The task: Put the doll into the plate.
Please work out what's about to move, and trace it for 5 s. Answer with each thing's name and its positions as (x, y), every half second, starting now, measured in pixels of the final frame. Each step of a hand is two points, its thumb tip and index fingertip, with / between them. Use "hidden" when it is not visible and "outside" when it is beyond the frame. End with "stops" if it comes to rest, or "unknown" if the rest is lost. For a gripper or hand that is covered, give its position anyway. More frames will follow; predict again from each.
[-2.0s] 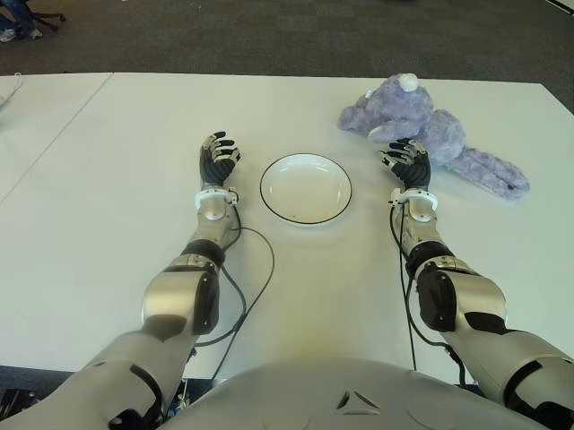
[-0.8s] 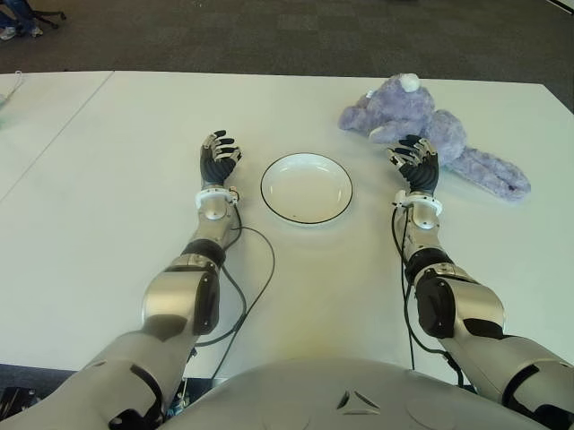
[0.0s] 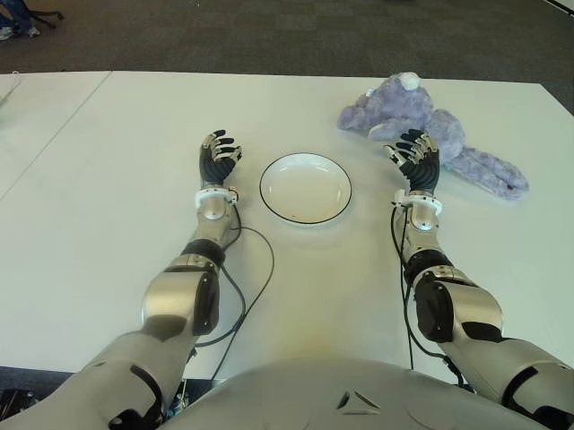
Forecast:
purple plush rabbit: (420, 128) (416, 126) (413, 125) (407, 125) (402, 124) (405, 125) (411, 125) stops
right robot hand: (387, 147)/(408, 132) (389, 144)/(413, 128) (396, 139)/(422, 122) (403, 134)/(422, 116) (411, 128)/(430, 111) (422, 127)/(438, 108) (429, 122)/(445, 105) (438, 109)/(455, 92) (450, 84)/(486, 56) (448, 74)/(503, 32) (439, 90)/(482, 50)

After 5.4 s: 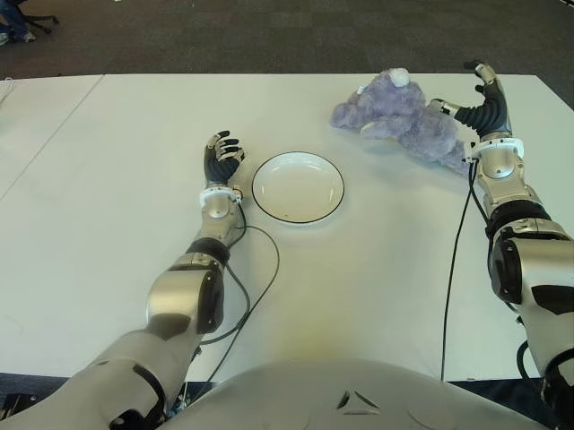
purple plush rabbit: (413, 125) (413, 125) (415, 126) (418, 126) (396, 128) (394, 129) (393, 130) (395, 129) (398, 130) stops
right robot hand: (431, 103)/(465, 64) (432, 138)/(452, 104) (437, 158)/(450, 125) (433, 165)/(447, 133) (411, 167)/(426, 136) (409, 173)/(422, 142) (408, 172)/(423, 144) (412, 168)/(428, 143) (417, 169)/(432, 143) (422, 170)/(437, 144) (424, 170)/(440, 143)

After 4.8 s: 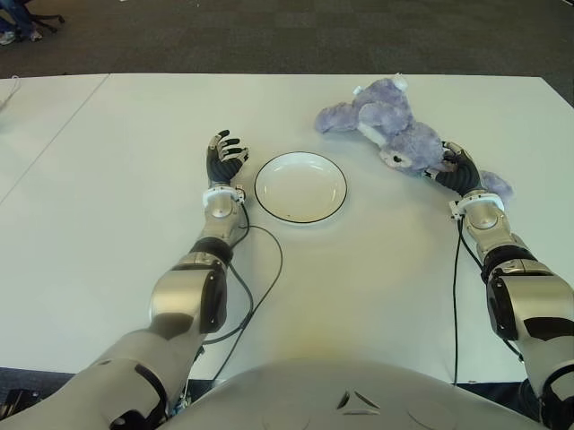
purple plush rabbit: (399, 134) (396, 132) (397, 124) (398, 117) (401, 111) (402, 108) (399, 103) (392, 99) (385, 96) (376, 93) (361, 89)
right robot hand: (424, 171)/(440, 144) (423, 169)/(439, 141) (433, 158)/(447, 127) (443, 147)/(455, 112) (451, 138)/(463, 103) (455, 132)/(466, 100) (454, 126)/(466, 95) (451, 118)/(463, 87) (447, 109)/(458, 75) (443, 99)/(453, 62) (433, 87)/(442, 47)

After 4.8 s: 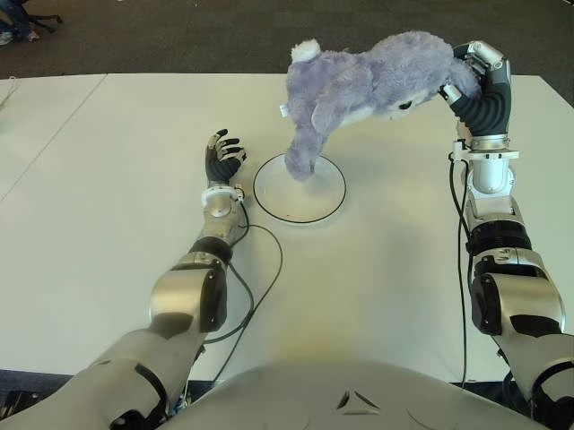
purple plush rabbit: (370, 88) (349, 92) (338, 103) (331, 103) (310, 110) (299, 111) (292, 111) (290, 121) (290, 145) (291, 149) (294, 150)
right robot hand: (441, 89)/(452, 51) (420, 83)/(427, 42) (406, 82)/(409, 45) (398, 80)/(400, 42) (374, 84)/(374, 49) (362, 82)/(361, 49) (358, 86)/(359, 53) (359, 106)/(362, 77) (353, 155)/(360, 137) (353, 169)/(360, 150) (353, 173)/(362, 153)

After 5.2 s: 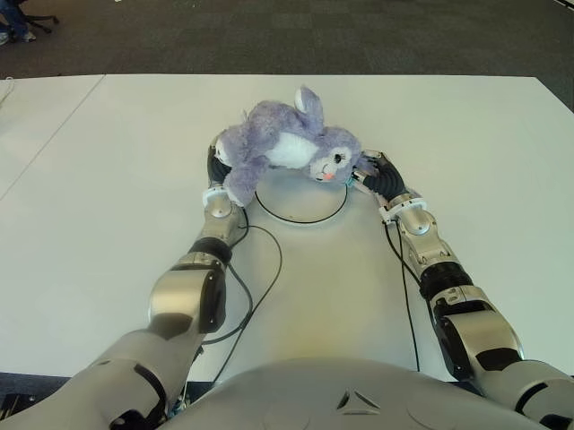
right robot hand: (353, 175)/(362, 154) (355, 174)/(363, 153) (356, 174)/(363, 153) (356, 176)/(363, 155) (355, 176)/(362, 155) (356, 176)/(363, 156) (361, 171)/(362, 155) (361, 170)/(360, 154) (360, 172)/(359, 154) (359, 173)/(358, 153) (369, 156)/(357, 134)

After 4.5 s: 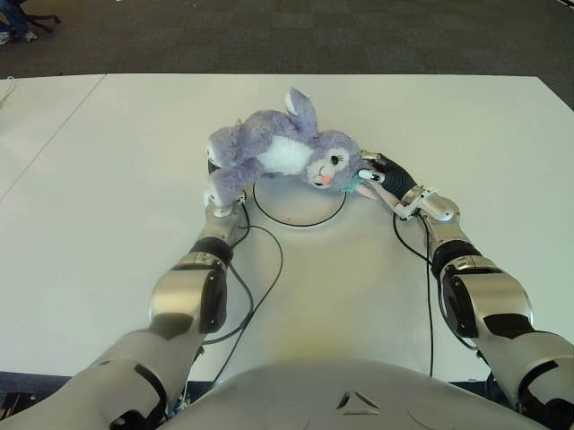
right robot hand: (359, 173)/(358, 153) (369, 156)/(357, 134) (379, 138)/(356, 115) (393, 122)/(356, 94) (405, 120)/(353, 84) (405, 128)/(353, 92) (411, 131)/(369, 95) (421, 133)/(394, 100) (431, 134)/(421, 115) (422, 135)/(421, 121) (409, 136)/(414, 125)

